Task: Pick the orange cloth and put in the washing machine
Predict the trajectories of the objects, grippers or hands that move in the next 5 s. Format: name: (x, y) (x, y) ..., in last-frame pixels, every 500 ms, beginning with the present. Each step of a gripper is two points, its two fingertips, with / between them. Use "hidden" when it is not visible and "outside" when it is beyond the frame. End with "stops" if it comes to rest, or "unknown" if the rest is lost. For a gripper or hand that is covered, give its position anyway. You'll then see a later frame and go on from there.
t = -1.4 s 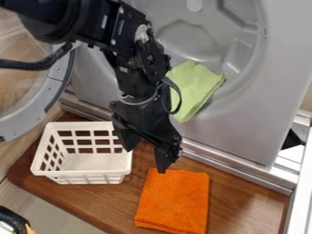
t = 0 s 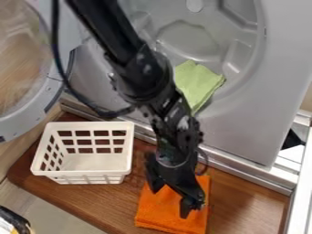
orange cloth: (174, 201) (175, 200) (178, 199) (183, 193) (187, 183) (187, 170) (176, 133) (175, 90) (181, 69) (182, 69) (183, 70)
black robot gripper: (155, 192)/(183, 218) (160, 196)/(185, 216) (169, 200)/(185, 213) (177, 196)/(186, 204) (180, 186)/(188, 192) (180, 172)/(186, 177) (170, 138)/(175, 143) (170, 95)/(176, 98) (175, 71)/(182, 75) (173, 71)/(185, 77) (171, 72)/(188, 79)

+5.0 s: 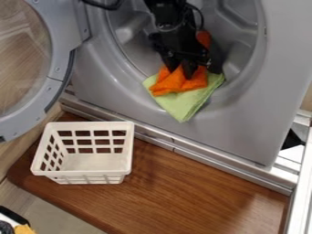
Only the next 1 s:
black robot gripper: (171, 72)/(188, 79) (166, 63)/(195, 72) (159, 56)/(191, 68)

